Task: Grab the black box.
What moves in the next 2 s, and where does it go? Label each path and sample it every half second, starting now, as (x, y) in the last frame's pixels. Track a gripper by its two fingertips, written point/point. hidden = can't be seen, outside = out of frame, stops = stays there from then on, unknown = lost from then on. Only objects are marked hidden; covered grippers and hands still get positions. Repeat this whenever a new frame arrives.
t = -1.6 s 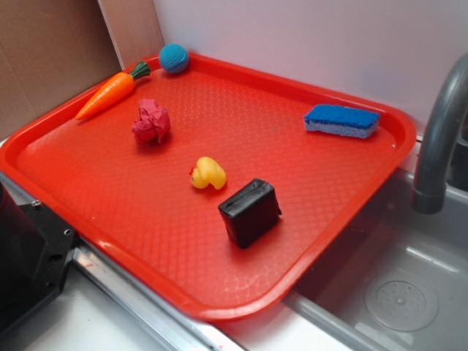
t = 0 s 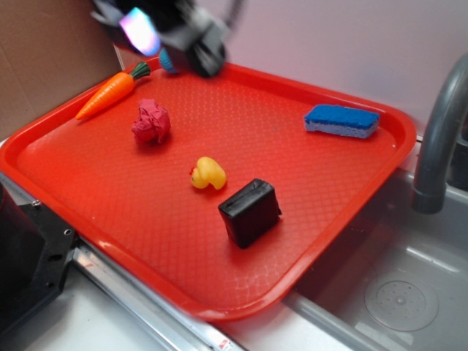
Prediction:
black box: (250, 213) (250, 213) (249, 214) (155, 85) (99, 7)
robot's right gripper: (165, 75)/(212, 96) (243, 198)/(286, 233) (235, 228)/(270, 260) (195, 117)/(220, 134) (78, 3)/(107, 3)

